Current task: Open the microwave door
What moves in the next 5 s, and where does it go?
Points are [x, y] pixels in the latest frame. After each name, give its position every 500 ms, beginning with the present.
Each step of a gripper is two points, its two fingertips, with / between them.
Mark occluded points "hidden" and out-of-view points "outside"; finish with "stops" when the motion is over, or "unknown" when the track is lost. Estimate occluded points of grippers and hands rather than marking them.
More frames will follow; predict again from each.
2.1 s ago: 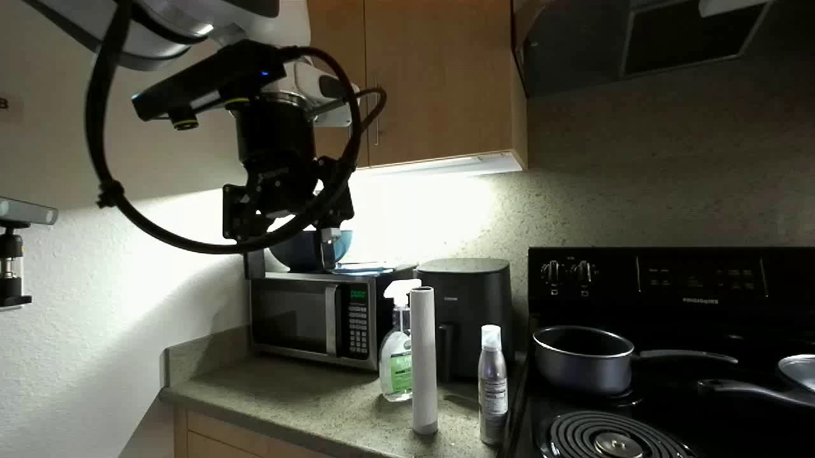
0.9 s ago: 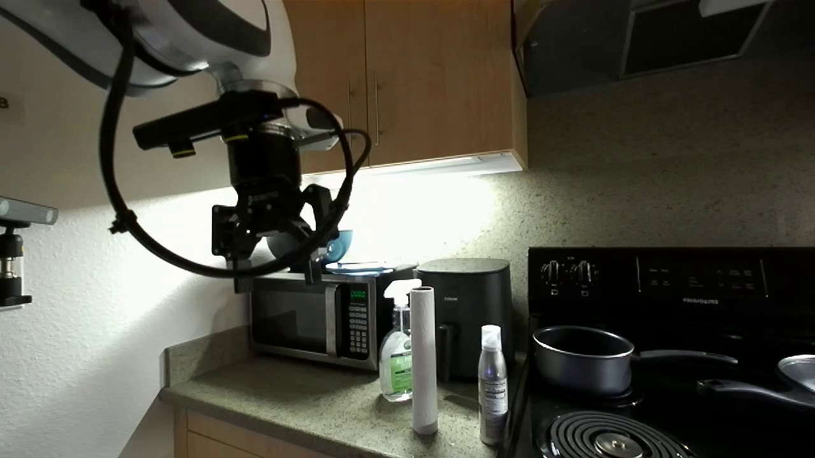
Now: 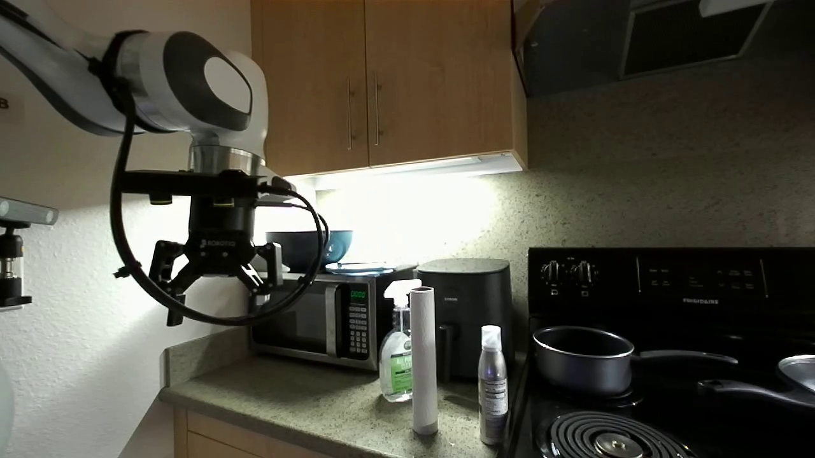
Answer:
gripper: [251, 326]/[178, 326] [243, 315]/[185, 305] [247, 310]/[193, 301] [268, 306]/[218, 299] [290, 316]/[245, 312] [291, 329]/[246, 328] [296, 314]/[256, 310] [286, 309]/[250, 304] [298, 311]/[263, 306] [328, 285]/[296, 282] [327, 285]/[294, 282]

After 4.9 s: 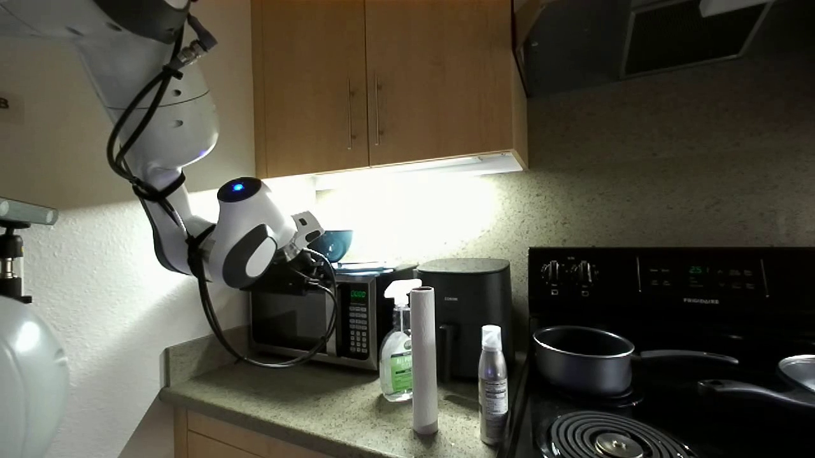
gripper: [327, 285]/[294, 282] [327, 285]/[294, 282] [336, 278]/[305, 274] [339, 290]/[313, 285] [341, 292]/[315, 287] [345, 312]/[318, 308] [343, 314]/[318, 310] [339, 315]/[325, 313] [338, 315]/[334, 315] [323, 318]/[322, 318] [304, 310]/[303, 310]

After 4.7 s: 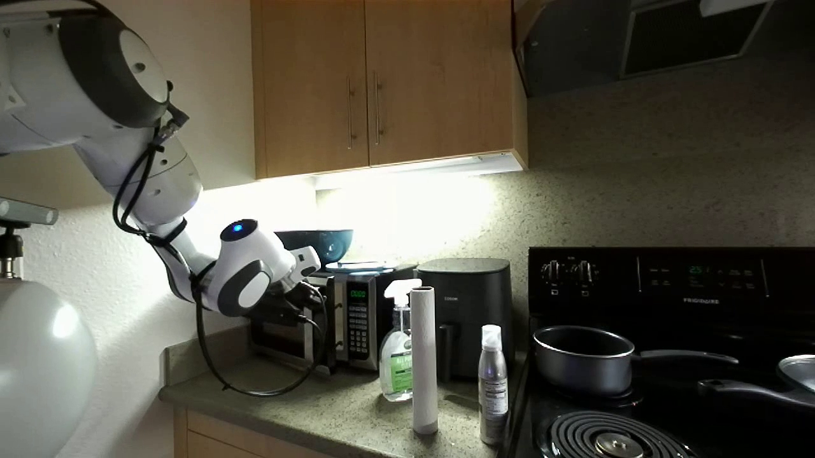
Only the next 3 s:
microwave door: [290, 321] [285, 322] [279, 324] [274, 326] stops
gripper: [317, 316]/[316, 316] [298, 309]/[297, 309] [287, 309]/[276, 306] [281, 308]/[256, 302] [281, 303]/[251, 295] stops

